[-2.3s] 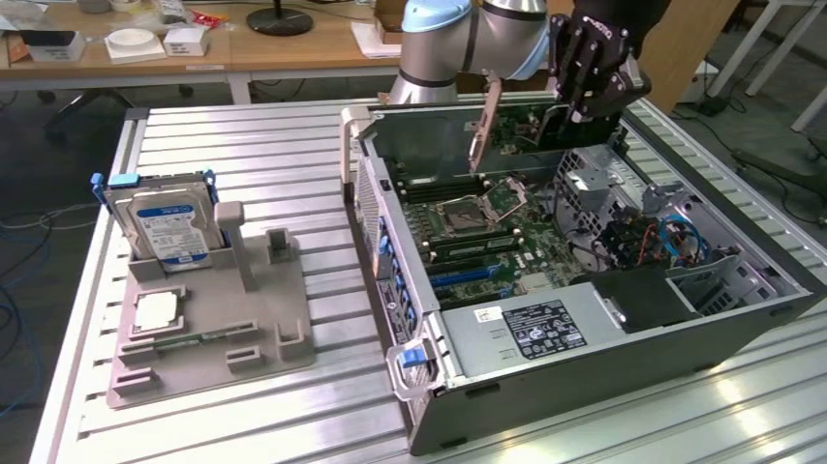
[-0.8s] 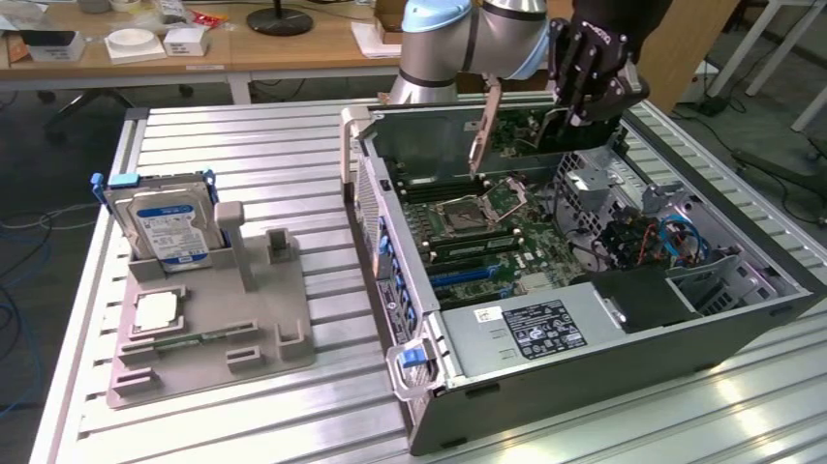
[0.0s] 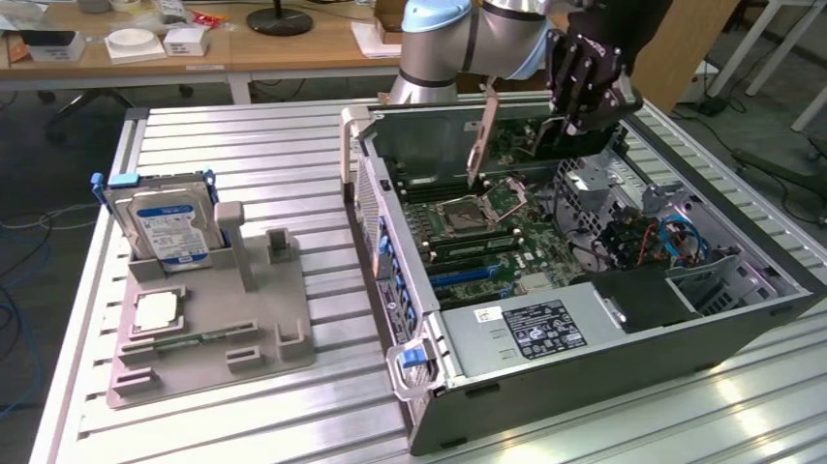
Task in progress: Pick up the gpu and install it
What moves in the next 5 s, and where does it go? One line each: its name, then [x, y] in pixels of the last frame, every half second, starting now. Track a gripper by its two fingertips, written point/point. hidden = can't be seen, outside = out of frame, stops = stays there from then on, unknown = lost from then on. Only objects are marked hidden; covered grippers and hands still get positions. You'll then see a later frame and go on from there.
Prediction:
graphics card with metal bracket: [540, 140] [538, 145] [536, 150] [533, 154] [530, 159] [526, 166] [521, 172] [517, 177] [508, 183] [504, 189] [501, 195]
gripper: [553, 138]/[560, 148] [551, 144]/[558, 154] [550, 147]/[557, 157] [544, 154]/[550, 164] [540, 159]/[546, 169] [536, 165]/[542, 175] [532, 170]/[538, 181] [528, 174]/[534, 184] [519, 179]/[525, 190] [517, 184]/[523, 195] [513, 190]/[518, 201]

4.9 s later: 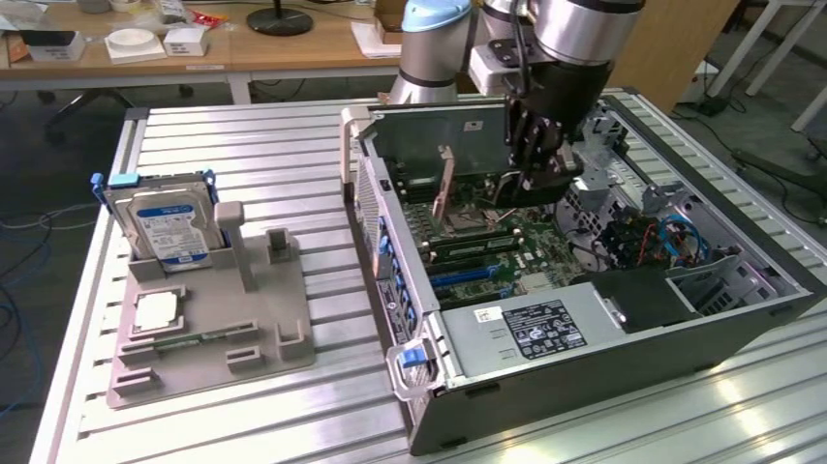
graphics card with metal bracket: [501, 193] [498, 199] [494, 206] [490, 212] [487, 218] [484, 223] [481, 228] [478, 233] [476, 237] stops
gripper: [514, 189]/[520, 199] [508, 195]/[514, 205] [502, 201]/[508, 211] [500, 207]/[506, 218] [499, 213]/[505, 224] [493, 220]/[498, 230] [489, 225]/[494, 236] [485, 230]/[491, 240] [485, 232]/[490, 242] stops

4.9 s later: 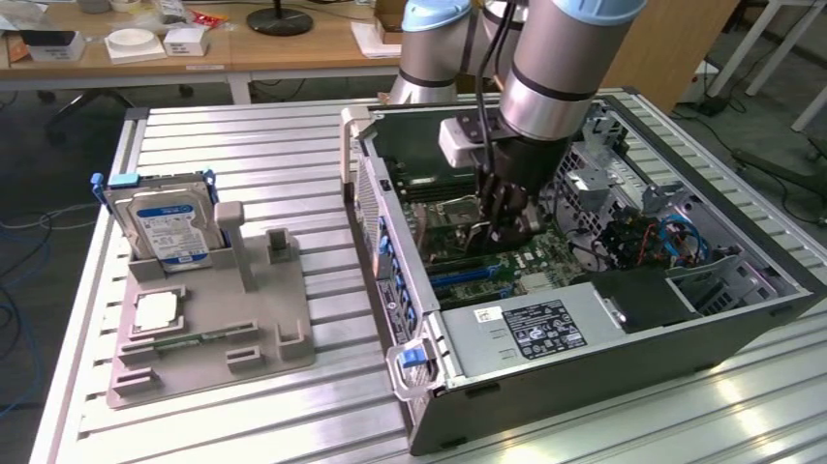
graphics card with metal bracket: [476, 240] [474, 242] [473, 245] [472, 247] [471, 250] [470, 251] [469, 253] stops
gripper: [485, 236]/[490, 247] [484, 238]/[490, 249] [482, 240]/[488, 251] [480, 242]/[485, 253] [479, 244]/[484, 255] [478, 246]/[483, 257] [477, 248]/[482, 259] [475, 251]/[480, 261] [474, 252]/[479, 263] stops

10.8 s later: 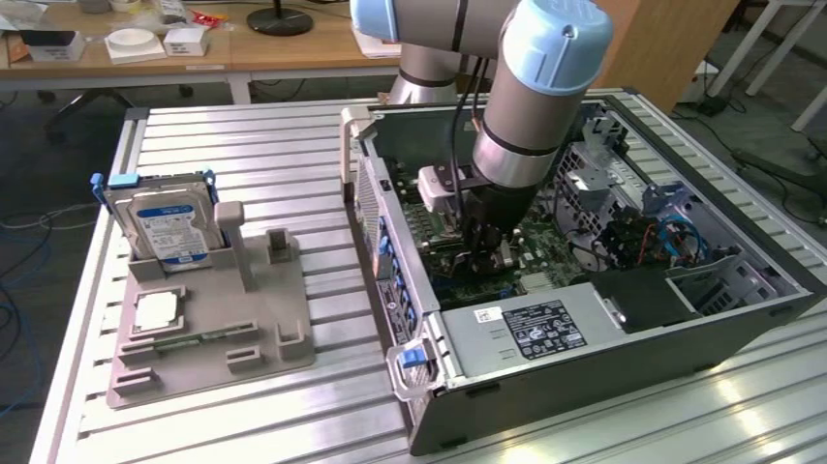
gripper: [466, 266]/[471, 277] [465, 267]/[470, 277] [465, 266]/[470, 277] [465, 264]/[470, 274] [466, 254]/[475, 273] [467, 251]/[476, 271] [469, 245]/[478, 265] [471, 240]/[480, 259] [473, 235]/[482, 255] [474, 239]/[480, 252] [477, 244]/[478, 247]

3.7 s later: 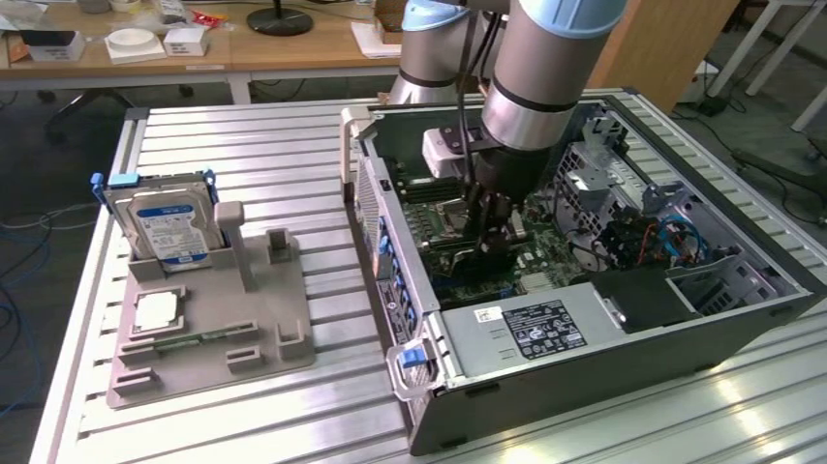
gripper: [472, 238]/[481, 257] [473, 236]/[482, 254] [476, 242]/[479, 249] [477, 244]/[478, 247] [477, 245]/[477, 245] [477, 245]/[477, 245] [477, 245]/[477, 245] [468, 247]/[468, 247] [457, 249]/[457, 249] [445, 249]/[445, 249] [436, 247]/[436, 247]

